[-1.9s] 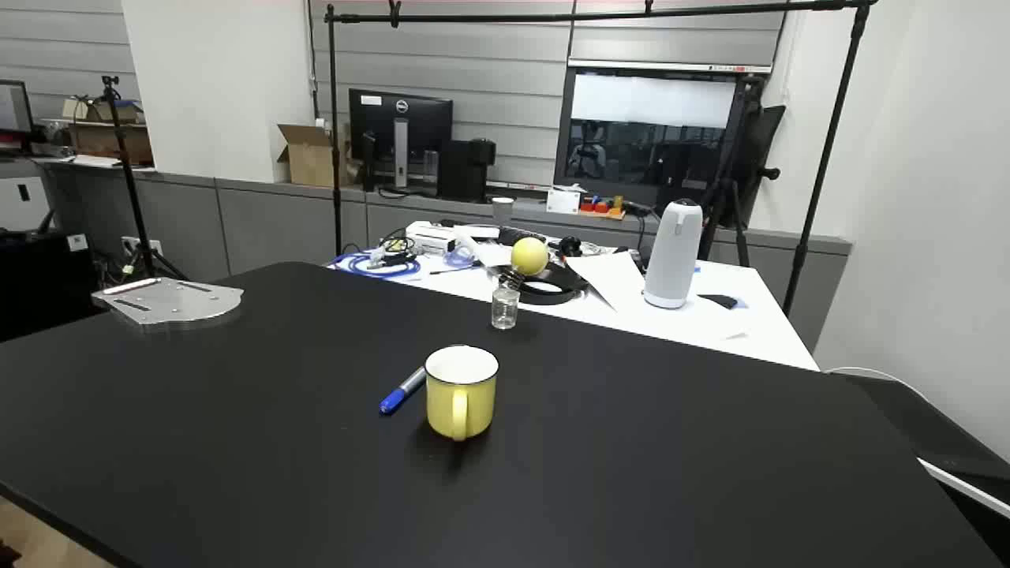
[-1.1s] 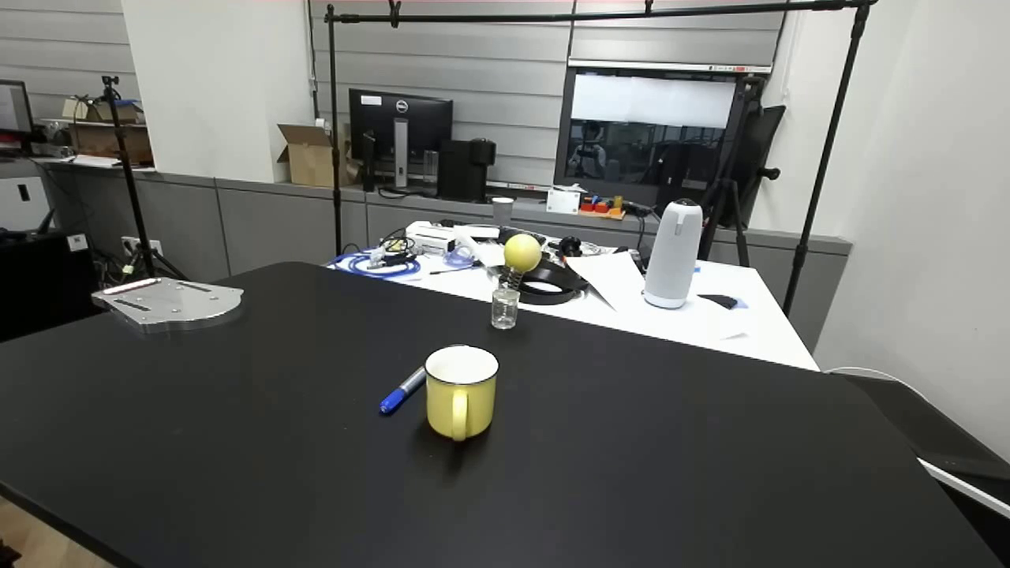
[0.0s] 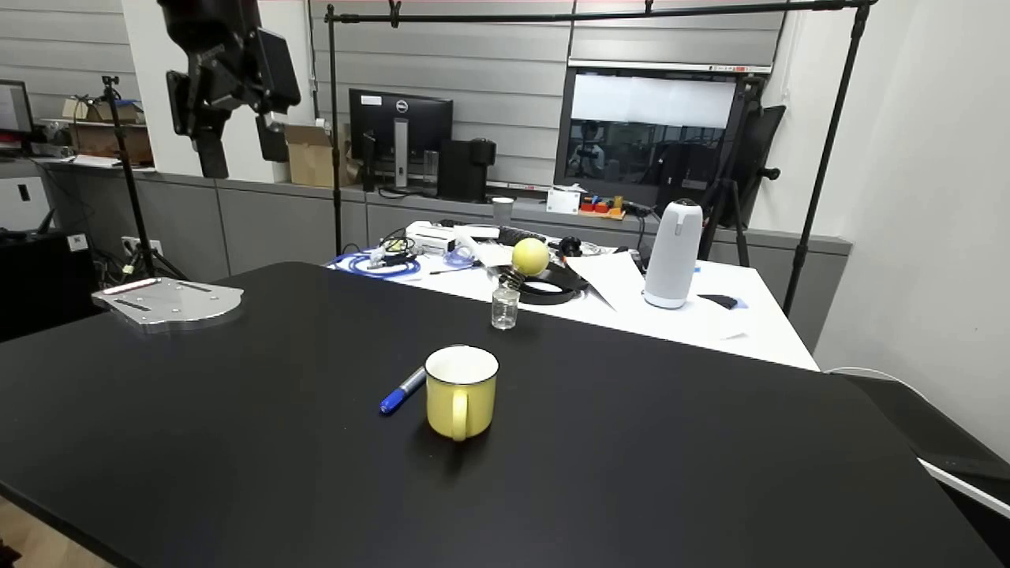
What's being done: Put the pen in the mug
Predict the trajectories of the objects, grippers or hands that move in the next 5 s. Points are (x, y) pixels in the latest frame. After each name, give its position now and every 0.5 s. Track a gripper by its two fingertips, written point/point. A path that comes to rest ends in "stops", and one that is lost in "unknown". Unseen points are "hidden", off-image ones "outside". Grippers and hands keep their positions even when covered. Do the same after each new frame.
gripper: (274, 158)/(218, 173) (313, 181)/(251, 188) (399, 276)/(331, 269) (398, 302)/(333, 293) (387, 338)/(331, 328) (406, 368)/(354, 357) (411, 377)/(359, 367) (406, 392)/(354, 381) (419, 382)/(369, 373) stops

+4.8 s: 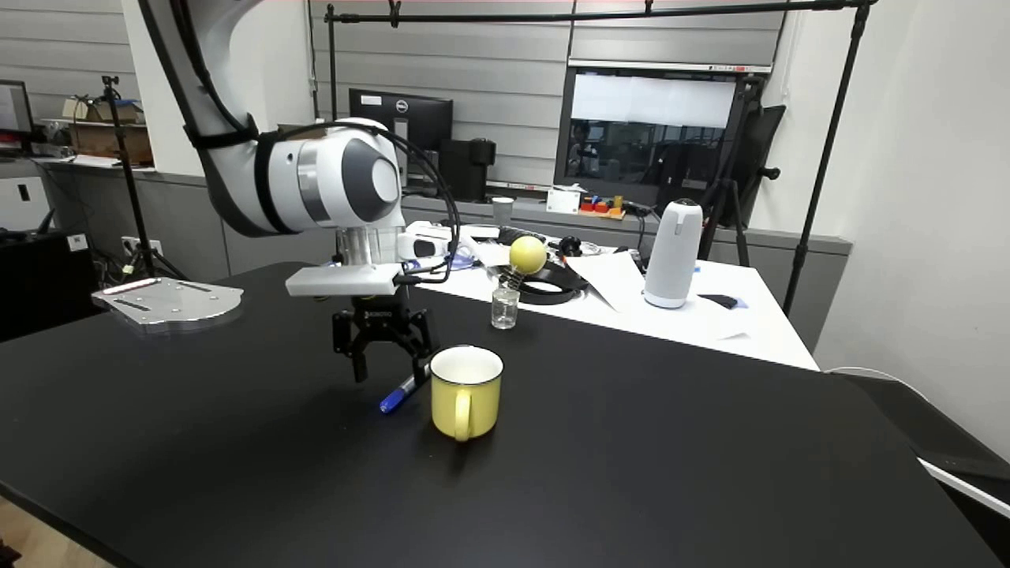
blue-capped marker pen: (409, 385) (409, 385) (413, 383) (416, 380) (411, 349) (404, 299) (408, 297) (430, 324) (451, 350) (469, 367) (470, 386)
gripper: (417, 381)/(364, 380) (419, 397)/(367, 390) (409, 406)/(384, 399) (417, 393)/(405, 390) (408, 362)/(394, 360) (402, 301)/(385, 299) (408, 305)/(390, 300) (426, 349)/(409, 341) (443, 362)/(426, 355) (468, 374)/(451, 367) (477, 369)/(452, 358)

